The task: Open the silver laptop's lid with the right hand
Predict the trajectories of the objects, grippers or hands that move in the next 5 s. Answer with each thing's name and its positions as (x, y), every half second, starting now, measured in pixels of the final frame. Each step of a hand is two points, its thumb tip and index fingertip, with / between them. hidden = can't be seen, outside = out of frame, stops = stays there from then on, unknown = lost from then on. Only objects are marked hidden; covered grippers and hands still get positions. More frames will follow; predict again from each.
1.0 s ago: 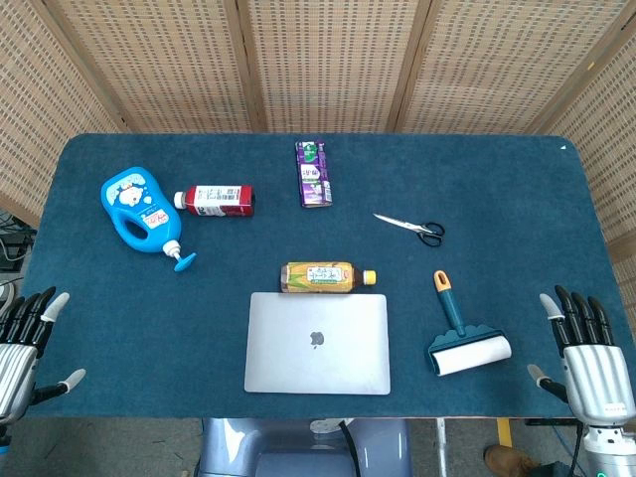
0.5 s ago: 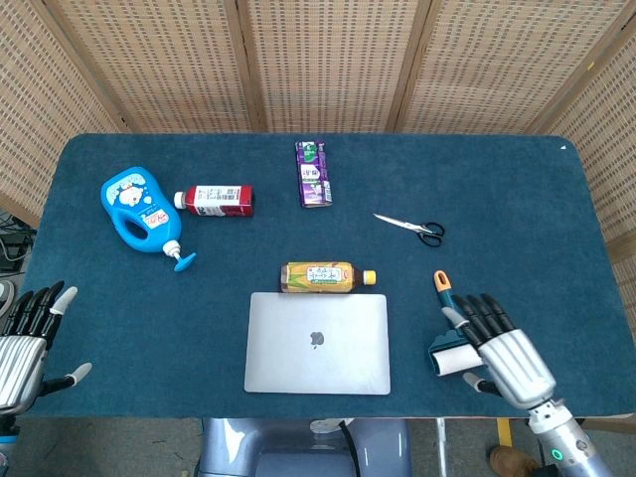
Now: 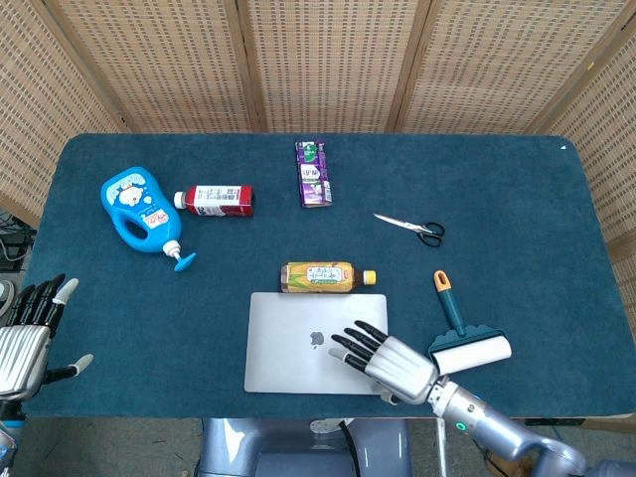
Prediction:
silver laptop: (317, 343) (317, 343) (317, 343) (317, 343) (317, 342) (314, 332) (313, 317) stops
tea bottle with yellow cap: (326, 277) (326, 277) (326, 277) (326, 277) (326, 277) (327, 268) (328, 255) stops
left robot hand: (90, 357)/(77, 280) (88, 354)/(73, 278) (89, 355)/(75, 279) (88, 354)/(75, 278) (89, 354)/(75, 278) (89, 354)/(75, 278) (101, 350)/(92, 277) (126, 339)/(131, 272) (180, 332)/(194, 331) (227, 338)/(237, 340) (245, 343)/(256, 345)
right robot hand: (382, 396)/(331, 351) (335, 397)/(282, 361) (321, 397)/(269, 361) (316, 395)/(265, 363) (313, 392)/(265, 362) (309, 378)/(261, 351) (315, 347)/(268, 322) (326, 325)/(283, 296) (329, 320)/(287, 289) stops

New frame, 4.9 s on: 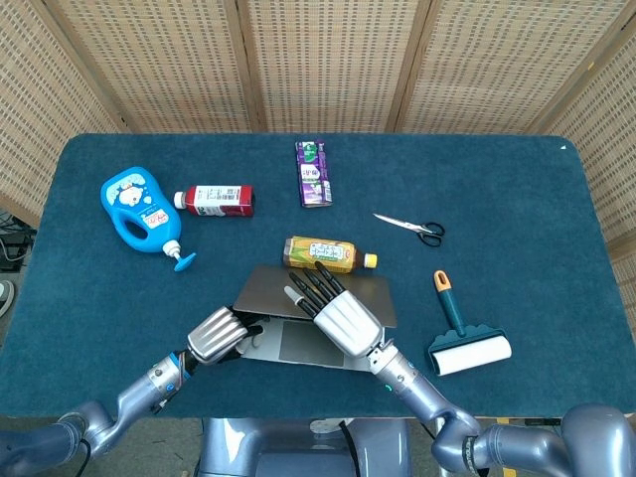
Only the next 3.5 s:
silver laptop: (314, 317) (316, 317) (316, 319) (317, 312) (317, 304) stops
left robot hand: (244, 342)/(255, 344) (249, 349)/(260, 349) (253, 350)/(264, 350) (253, 350)/(265, 350) (253, 350)/(265, 349) (251, 350)/(265, 346) (229, 342)/(246, 328) (201, 331)/(219, 305)
right robot hand: (329, 320)/(286, 288) (340, 309)/(297, 276) (360, 284)/(325, 255) (370, 265)/(339, 231) (376, 248)/(348, 209) (377, 240)/(348, 198) (388, 253)/(362, 204) (405, 271)/(383, 212)

